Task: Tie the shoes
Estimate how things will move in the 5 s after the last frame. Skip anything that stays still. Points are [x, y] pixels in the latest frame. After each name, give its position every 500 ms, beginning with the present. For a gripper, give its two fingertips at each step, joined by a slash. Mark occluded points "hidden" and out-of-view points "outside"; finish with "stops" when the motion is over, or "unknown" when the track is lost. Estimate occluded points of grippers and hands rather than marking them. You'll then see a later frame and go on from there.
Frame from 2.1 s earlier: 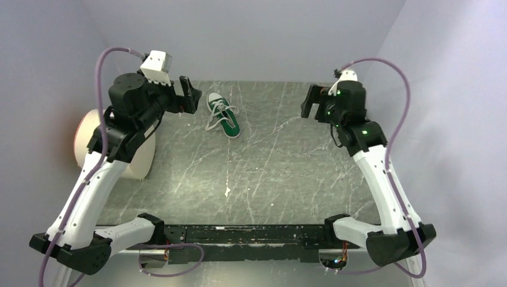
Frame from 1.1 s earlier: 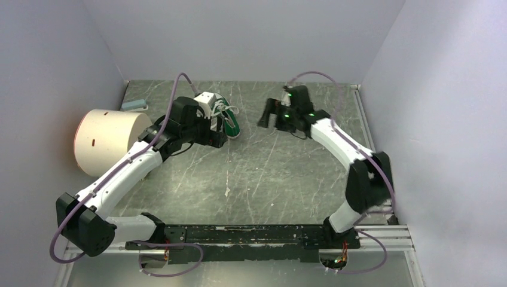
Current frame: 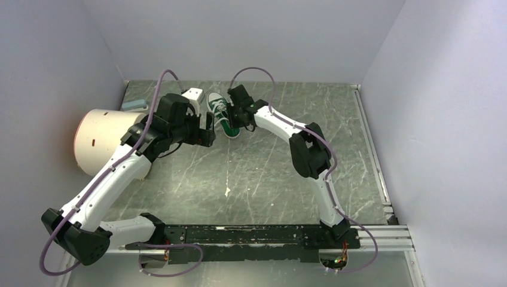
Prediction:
green sneaker: [223, 115] [227, 131] [230, 149] stops
white shoelace: [221, 115] [224, 129] [228, 146] [228, 147] [228, 147] [228, 147] [228, 147] [228, 147] [228, 147] [231, 146] [233, 146]
robot's left gripper: [192, 131]/[215, 136] [198, 134]/[219, 139] [199, 156]/[216, 155] [209, 159]/[222, 154] [210, 157]/[223, 150] [211, 155]/[215, 154] [197, 163]/[200, 163] [202, 161]/[212, 160] [201, 167]/[212, 166] [200, 166]/[216, 165] [204, 163]/[219, 157]
robot's right gripper: [231, 127]/[237, 126] [239, 146]/[239, 146] [236, 159]/[247, 158] [244, 143]/[254, 145] [243, 144]/[254, 146] [244, 145]/[254, 147] [240, 141]/[252, 143] [228, 136]/[235, 133] [228, 138]/[230, 137] [235, 131]/[236, 131] [267, 145]/[281, 148]

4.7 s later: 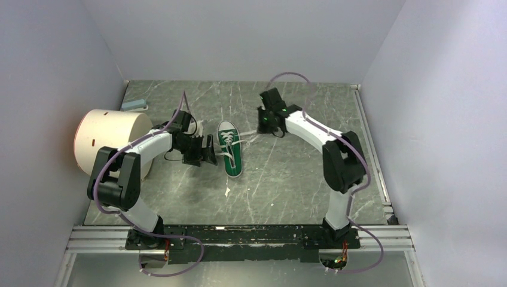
white shoelace: [233, 144] [234, 147] [234, 147] [228, 151] [225, 153] [230, 153] stops
robot's left gripper: [201, 165]/[217, 163] [206, 161]/[219, 152] [210, 155]/[217, 152] [200, 157]/[200, 157] [187, 163]/[187, 163] [178, 158]/[194, 162] [195, 150]/[207, 157] [209, 151]/[217, 157] [213, 155]/[215, 156] stops
robot's right gripper: [258, 132]/[261, 132] [263, 142]/[277, 143] [263, 145]/[276, 146] [252, 145]/[266, 145] [264, 149]/[265, 148] [286, 145]/[294, 144] [265, 137]/[278, 135] [259, 141]/[271, 138] [250, 154]/[258, 144] [251, 156]/[257, 145] [253, 150]/[253, 150]

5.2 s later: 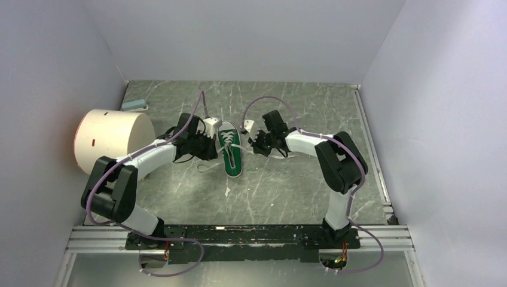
robot's left gripper: [217, 156]/[217, 156] [222, 151]/[222, 151] [229, 148]/[229, 148] [226, 150]/[228, 150] [225, 152]/[228, 152] [226, 153]/[230, 152] [226, 153]/[230, 152] [226, 151]/[229, 150] [224, 147]/[228, 147] [226, 148]/[229, 147] [228, 146]/[228, 146]
robot's right gripper: [254, 151]/[254, 151] [246, 144]/[246, 144] [239, 146]/[239, 146] [238, 145]/[238, 145] [238, 148]/[238, 148] [236, 150]/[236, 150] [236, 152]/[236, 152] [235, 153]/[235, 153] [234, 154]/[234, 154] [234, 154]/[234, 154] [241, 152]/[248, 147]

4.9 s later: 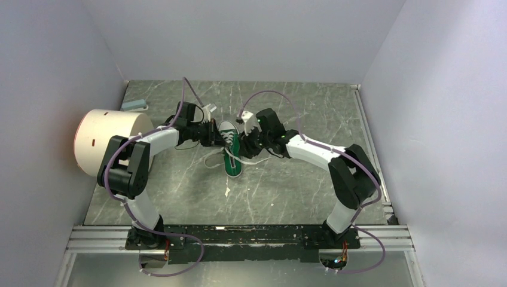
white shoelace: [232, 154] [232, 154] [232, 154] [232, 154] [228, 148] stops
robot's right gripper: [238, 153]/[243, 148] [260, 151]/[270, 155] [264, 157]/[274, 163] [263, 158]/[266, 161] [244, 133]/[245, 133] [208, 114]/[208, 114] [200, 132]/[205, 133] [239, 127]/[247, 126] [208, 174]/[216, 164] [207, 171]/[213, 163] [217, 163]/[217, 163]

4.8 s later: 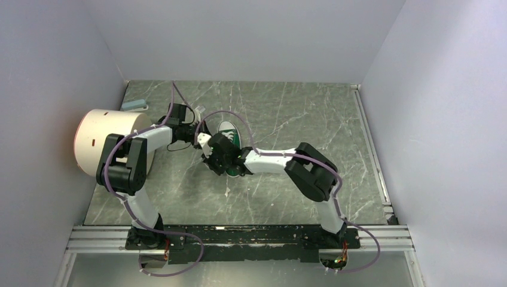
white shoelace: [223, 151] [226, 145] [230, 141] [232, 141] [232, 144] [231, 148] [232, 149] [232, 150] [235, 151] [238, 153] [238, 156]
robot's left gripper: [219, 146]/[219, 146] [220, 146]/[220, 146] [219, 146]/[220, 146] [209, 142]/[218, 140] [216, 123]/[228, 125] [223, 137]/[235, 140] [223, 142]/[229, 143] [223, 144]/[227, 145] [216, 139]/[217, 139] [207, 145]/[207, 145] [194, 145]/[212, 148]
robot's right gripper: [211, 167]/[211, 167] [232, 139]/[232, 139] [241, 119]/[241, 119] [257, 125]/[257, 125] [259, 139]/[259, 139] [256, 150]/[256, 150] [257, 153]/[257, 153] [258, 155]/[258, 155] [268, 162]/[268, 162] [274, 165]/[274, 165] [263, 161]/[271, 154]

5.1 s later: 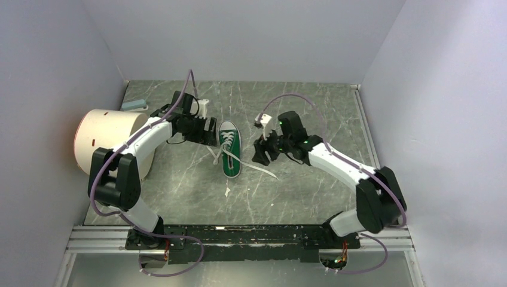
white shoelace: [238, 157] [238, 157] [238, 156] [234, 151] [232, 148] [230, 144] stops
robot's left gripper: [201, 141]/[217, 144] [213, 141]/[223, 142] [217, 150]/[225, 149] [222, 154]/[225, 152] [224, 148]/[224, 148] [225, 134]/[225, 134] [228, 140]/[229, 140] stops
robot's right gripper: [253, 159]/[260, 150] [241, 164]/[244, 157] [241, 163]/[241, 163] [239, 149]/[239, 149] [235, 145]/[235, 145] [232, 149]/[232, 149] [232, 134]/[232, 134] stops

